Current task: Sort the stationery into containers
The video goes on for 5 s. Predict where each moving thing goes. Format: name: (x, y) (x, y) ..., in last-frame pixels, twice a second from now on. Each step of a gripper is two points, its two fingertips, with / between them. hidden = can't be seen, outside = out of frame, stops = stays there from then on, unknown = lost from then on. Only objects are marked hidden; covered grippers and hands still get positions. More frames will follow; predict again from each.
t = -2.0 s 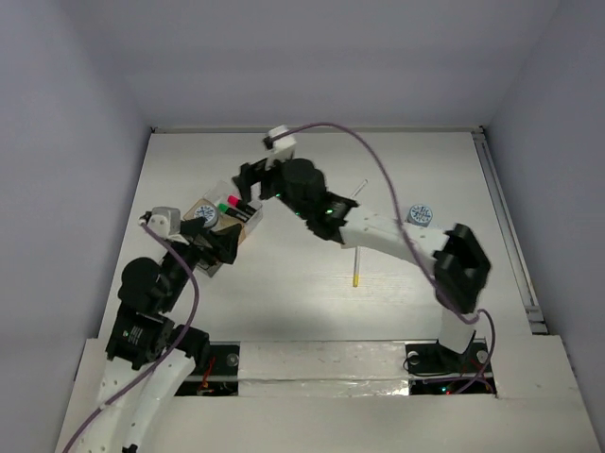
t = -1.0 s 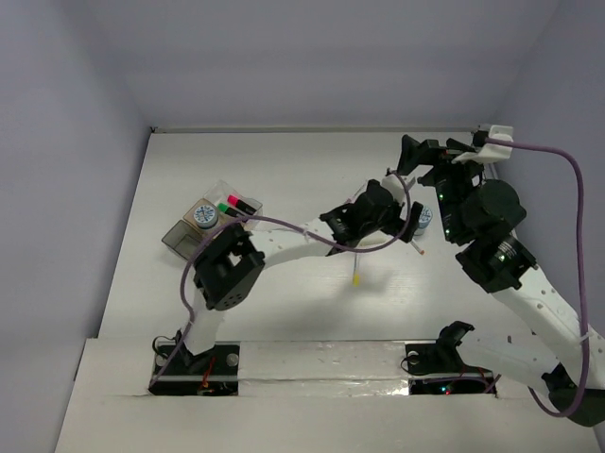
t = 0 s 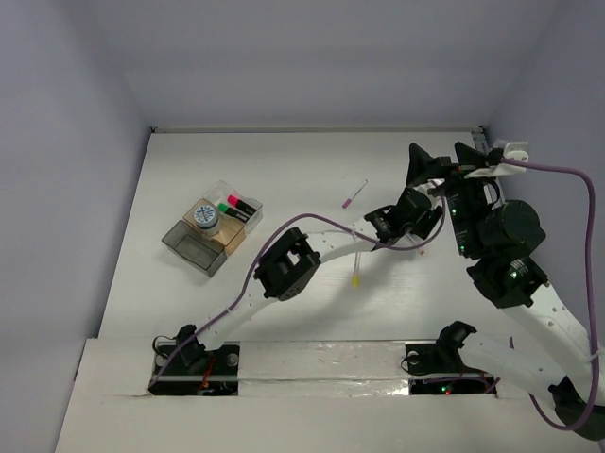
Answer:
jar with blue patterned lid: hidden (407, 193) (275, 194) hidden hidden hidden hidden hidden hidden (223, 230) (223, 230)
robot's left gripper: (412, 212)/(427, 222) (396, 190)/(413, 201) (266, 197)/(286, 195) (215, 223)/(233, 214) (207, 224)/(225, 216) (209, 227)/(226, 219) (209, 226)/(232, 216) (281, 190)/(298, 189) (346, 185)/(362, 191) (350, 191)/(362, 196) (356, 192)/(356, 193)
robot's right gripper: (413, 141)/(456, 141) (404, 143)/(445, 140) (384, 148)/(423, 141) (364, 152)/(401, 144) (348, 155)/(384, 146) (341, 157)/(376, 149) (340, 156)/(375, 148) (376, 142)/(389, 140) (392, 141)/(409, 139) stops

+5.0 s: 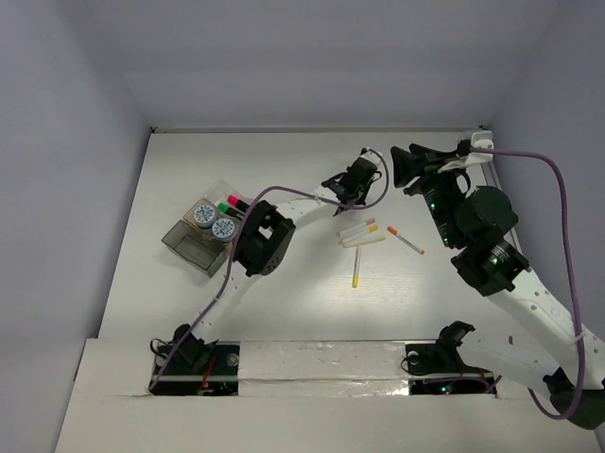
white pen with magenta cap: hidden hidden (218, 212) hidden hidden (197, 256) hidden hidden hidden hidden hidden
white pen with yellow cap: (356, 266) (356, 266) (356, 266) (356, 266) (356, 266) (356, 266) (356, 266) hidden hidden (276, 227) (199, 237)
robot's left gripper: (355, 192)/(356, 193) (311, 168)/(312, 168) (218, 213)/(218, 212) (192, 236)/(193, 236) (187, 245)/(193, 239) (205, 232)/(213, 225) (332, 243)/(341, 244) (354, 259)/(362, 262) (356, 265)/(357, 265) (274, 224)/(275, 224) (196, 236)/(196, 235)
robot's right gripper: (393, 145)/(411, 143) (389, 146)/(406, 143) (386, 149)/(402, 145) (386, 151)/(402, 146) (379, 152)/(395, 147) (380, 152)/(395, 147) (385, 149)/(401, 145) (385, 149)/(401, 145) (385, 149)/(403, 145) (386, 150)/(413, 145) (377, 152)/(404, 146)

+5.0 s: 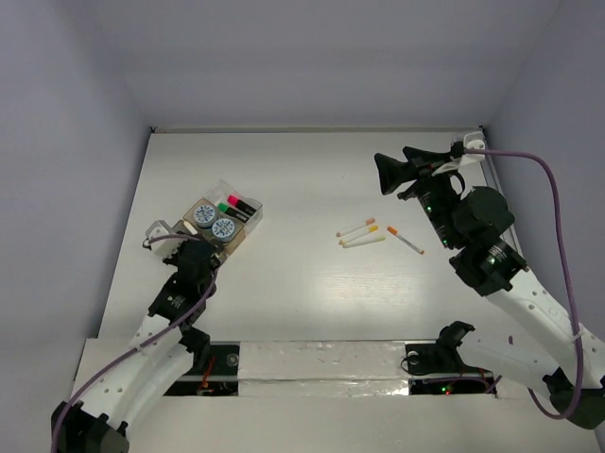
white pen with orange cap: (406, 240) (406, 240) (406, 240) (406, 240) (406, 240) (406, 240) (406, 240) (408, 240) (415, 247) (416, 248) (406, 242)
robot's left gripper: (196, 236)/(196, 235) (184, 237)/(185, 237) (185, 238)/(190, 232) (200, 226)/(209, 218) (328, 205)/(338, 207) (396, 213)/(409, 228) (408, 229)/(415, 246) (409, 236)/(413, 246) (420, 248)/(420, 250) (420, 249)/(420, 249) (414, 241)/(414, 242)
robot's right gripper: (377, 152)/(404, 146) (417, 153)/(444, 149) (404, 152)/(431, 149) (413, 152)/(440, 149) (415, 150)/(443, 148) (417, 150)/(446, 148) (414, 151)/(443, 149) (412, 151)/(441, 149) (409, 151)/(437, 149) stops

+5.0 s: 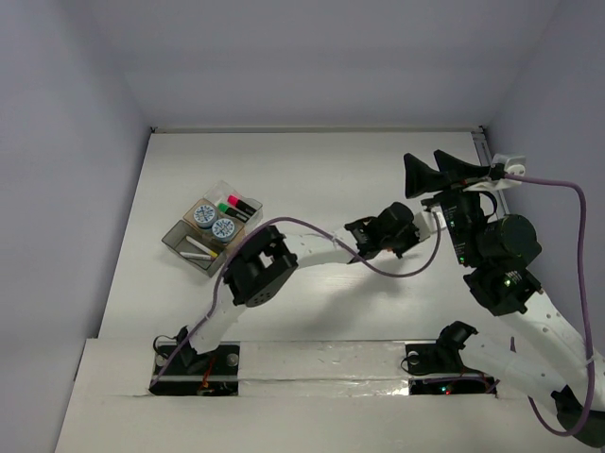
white pen with orange cap: (406, 242) (305, 213) (209, 233) (190, 244) (197, 251) hidden (197, 251) stops
white pen with pale yellow cap: hidden (364, 243) (364, 243) (364, 243) (364, 243) (364, 243) hidden hidden (364, 243) (362, 246) (287, 205)
robot's left gripper: (414, 241)/(414, 242) (314, 199)/(315, 200) (207, 222)/(207, 221) (182, 241)/(182, 241) (180, 240)/(187, 230) (291, 208)/(298, 208) (381, 226)/(386, 231) (374, 237)/(378, 243) (361, 238)/(366, 244) (362, 246)/(363, 247) (285, 207)/(286, 207)
robot's right gripper: (407, 152)/(435, 149) (403, 152)/(431, 149) (392, 153)/(419, 149) (391, 154)/(418, 149) stops

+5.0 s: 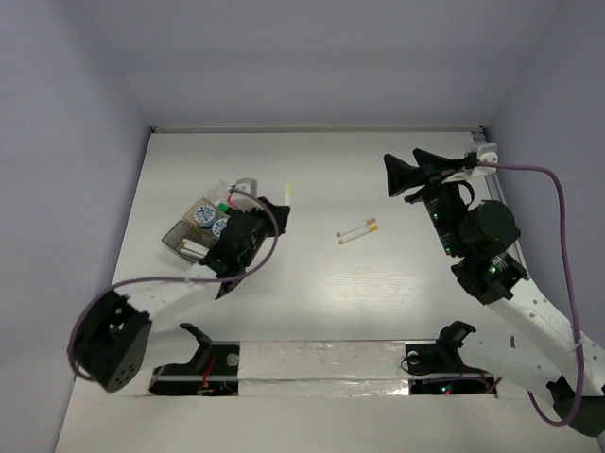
white pen with pale yellow cap: (286, 205) (207, 226) (188, 242) hidden hidden (198, 249) (198, 249) (198, 249) hidden hidden (198, 249)
white pen with amber cap: (358, 234) (358, 234) (358, 234) (358, 234) (358, 234) (358, 234) (358, 234) (361, 236) (342, 210) (218, 223) (190, 241)
robot's left gripper: (285, 207)/(286, 207) (195, 228)/(196, 227) (188, 247)/(191, 242) (207, 229)/(214, 224) (333, 218)/(341, 222) (356, 225)/(362, 231) (359, 229)/(365, 234) (366, 236)/(366, 237) (342, 208)/(343, 209) (212, 218)/(213, 218) (184, 240)/(185, 239)
robot's right gripper: (387, 152)/(414, 148) (384, 153)/(411, 148) (384, 154)/(411, 149) (378, 154)/(405, 149) stops

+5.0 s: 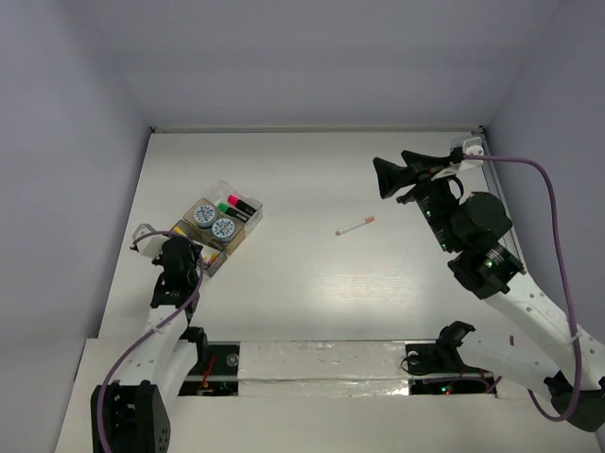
white pen with amber cap: (190, 241) (194, 258) hidden (194, 258) (194, 258) hidden (194, 258) hidden hidden hidden (194, 258)
white pen with peach cap: (355, 226) (355, 226) (355, 226) (355, 226) hidden hidden (243, 216) (193, 234) (200, 248) stops
robot's left gripper: (184, 240)/(185, 239) (187, 235)/(195, 227) (310, 205)/(323, 210) (348, 215)/(359, 225) (356, 222)/(358, 224) (341, 227)/(342, 228) (240, 211)/(241, 211) (189, 233)/(190, 232) (182, 245)/(192, 231) (192, 214)/(211, 198) (210, 162)/(234, 167)
robot's right gripper: (375, 156)/(402, 150) (371, 156)/(398, 149) (370, 157)/(396, 150) (369, 157)/(395, 150) (370, 157)/(396, 150) (376, 157)/(402, 149) (368, 158)/(393, 148) (362, 161)/(387, 151) (361, 162)/(387, 151) (361, 160)/(393, 149) (393, 150)/(428, 146)

